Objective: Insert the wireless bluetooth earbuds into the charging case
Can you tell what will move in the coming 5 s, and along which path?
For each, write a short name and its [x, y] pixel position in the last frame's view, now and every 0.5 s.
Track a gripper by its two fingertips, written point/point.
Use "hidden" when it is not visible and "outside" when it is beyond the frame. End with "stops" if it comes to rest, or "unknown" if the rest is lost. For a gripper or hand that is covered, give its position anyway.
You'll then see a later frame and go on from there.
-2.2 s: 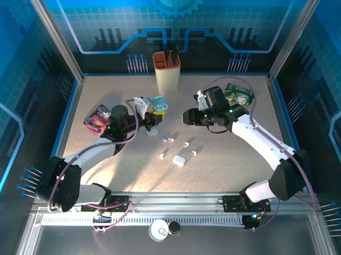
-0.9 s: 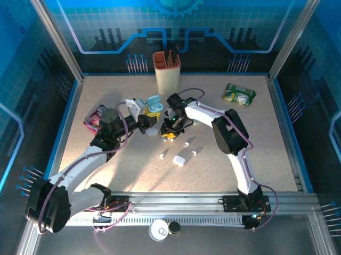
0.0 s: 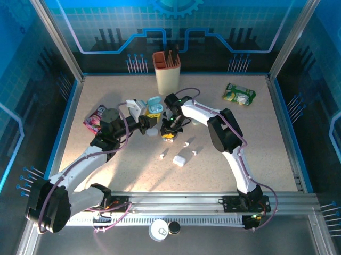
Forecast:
blue charging case: [155, 106] [155, 107] [156, 107] [156, 108] [156, 108] [156, 108] [157, 109] [157, 109] [160, 109] [162, 109] [164, 109]
light blue earbud: [166, 139] [172, 133] [195, 137] [211, 140] [211, 140] [212, 140] [212, 140] [212, 140] hidden hidden [169, 110]
robot's left gripper: [155, 108]/[160, 113] [156, 109]/[160, 114] [156, 109]/[160, 114] [157, 110]/[160, 115] [157, 111]/[160, 116] [157, 111]/[161, 116] [157, 111]/[161, 116] [157, 111]/[161, 116] [160, 112]/[164, 117] [163, 110]/[166, 115] [165, 111]/[168, 117]
robot's right gripper: [163, 138]/[166, 138] [170, 132]/[173, 132] [202, 137]/[204, 137] [209, 139]/[213, 138] [208, 140]/[214, 137] [210, 140]/[214, 138] [210, 140]/[213, 138] [210, 139]/[212, 138] [200, 123]/[203, 123] [185, 111]/[188, 111] [172, 109]/[174, 108]

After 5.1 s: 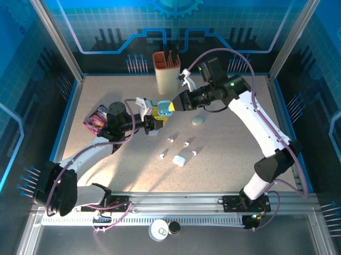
blue charging case: [164, 109] [165, 110] [164, 110] [164, 111] [164, 111] [164, 112] [165, 107] [166, 103] [172, 104] [193, 116] [209, 130]
robot's left gripper: [166, 112]/[168, 117] [166, 113]/[168, 118] [166, 112]/[168, 118] [166, 112]/[168, 118] [166, 113]/[168, 119] [166, 112]/[168, 118] [167, 107]/[169, 113] [168, 103]/[170, 109] [167, 101]/[172, 113] [158, 105]/[168, 121] [154, 112]/[164, 128]
robot's right gripper: [171, 109]/[173, 108] [170, 110]/[172, 109] [171, 112]/[173, 112] [169, 113]/[175, 113] [171, 99]/[174, 98] [166, 106]/[168, 105] [177, 97]/[182, 101] [167, 104]/[170, 109] [168, 105]/[170, 107] [197, 119]/[199, 120] [210, 132]/[213, 135]

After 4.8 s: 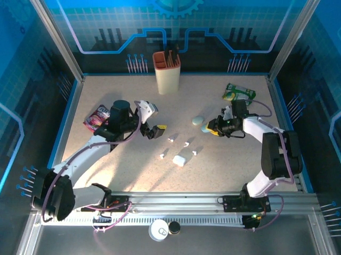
blue charging case: [207, 128] [213, 132] stops
pale lavender oval charging case: hidden hidden hidden [152, 132] [152, 132] [152, 131] [152, 131] [152, 131] [152, 130] [154, 125] [156, 120]
robot's left gripper: [156, 110]/[166, 126] [153, 116]/[162, 132] [151, 119]/[157, 135] [150, 125]/[153, 137] [150, 129]/[152, 136] [152, 121]/[155, 129] [169, 116]/[172, 124] [157, 114]/[162, 128] [151, 124]/[155, 137] [151, 127]/[153, 133] [155, 120]/[158, 126]
robot's right gripper: [207, 129]/[210, 131] [212, 131]/[220, 136] [213, 126]/[222, 130] [212, 126]/[221, 131] [212, 125]/[221, 130] [203, 117]/[211, 121] [181, 115]/[189, 117] [184, 118]/[192, 121] [185, 117]/[193, 120] [185, 117]/[193, 120] [187, 114]/[195, 118]

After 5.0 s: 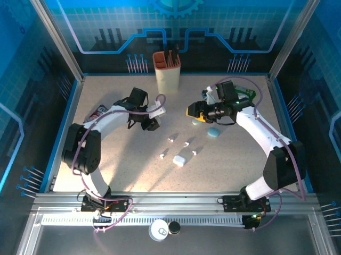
pale lavender oval charging case: [156, 120] [169, 115] [174, 114] [176, 110] [180, 104] [181, 93] [181, 87] [180, 86] [180, 88] [180, 90] [180, 94]
robot's left gripper: [155, 120]/[158, 126] [172, 113]/[174, 120] [175, 113]/[177, 121] [176, 112]/[177, 120] [175, 104]/[181, 119] [178, 92]/[184, 107] [179, 88]/[184, 102] [181, 87]/[185, 99] [182, 87]/[185, 97] [183, 89]/[185, 96] [182, 92]/[184, 100]
robot's right gripper: [187, 114]/[195, 118] [181, 116]/[189, 119] [176, 114]/[182, 118] [175, 115]/[178, 117] [182, 109]/[184, 110] [187, 93]/[187, 95] [186, 86]/[186, 89] [186, 86]/[185, 89] [186, 89]/[185, 92] [185, 90]/[185, 93] [189, 87]/[188, 98]

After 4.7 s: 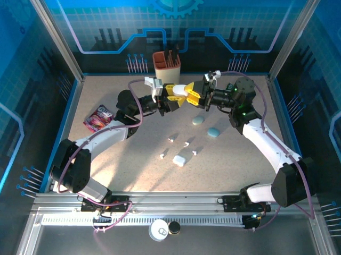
pale lavender oval charging case: [180, 90] [180, 96] [177, 100] [178, 103] [178, 104] [176, 104] [168, 100] stops
robot's left gripper: [183, 90]/[185, 97] [182, 95]/[184, 103] [179, 99]/[181, 107] [179, 102]/[181, 110] [180, 105]/[181, 113] [177, 105]/[179, 113] [169, 101]/[172, 108] [166, 100]/[169, 107] stops
robot's right gripper: [186, 89]/[185, 95] [193, 88]/[194, 96] [187, 103]/[198, 96] [184, 108]/[196, 98] [187, 99]/[200, 92] [198, 100]/[212, 95] [197, 118]/[206, 121] [186, 136]/[194, 138] [190, 147]/[197, 148] [194, 149]/[200, 152] [190, 147]/[197, 149]

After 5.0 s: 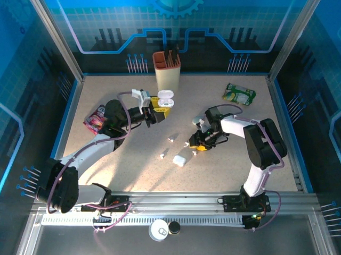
pale lavender oval charging case: [166, 100] [166, 100] [158, 99] [150, 95] [144, 93] [140, 92] [136, 91] stops
robot's left gripper: [167, 101]/[170, 108] [167, 101]/[170, 108] [158, 100]/[162, 107] [147, 95]/[152, 101] [147, 94]/[152, 100] [144, 95]/[149, 100] [137, 93]/[142, 98] stops
robot's right gripper: [190, 147]/[197, 149] [190, 157]/[197, 158] [191, 148]/[198, 148] [189, 151]/[195, 151] [190, 154]/[196, 154] [190, 154]/[200, 151] [190, 157]/[198, 153] [190, 157]/[195, 153] [191, 156]/[195, 153] stops

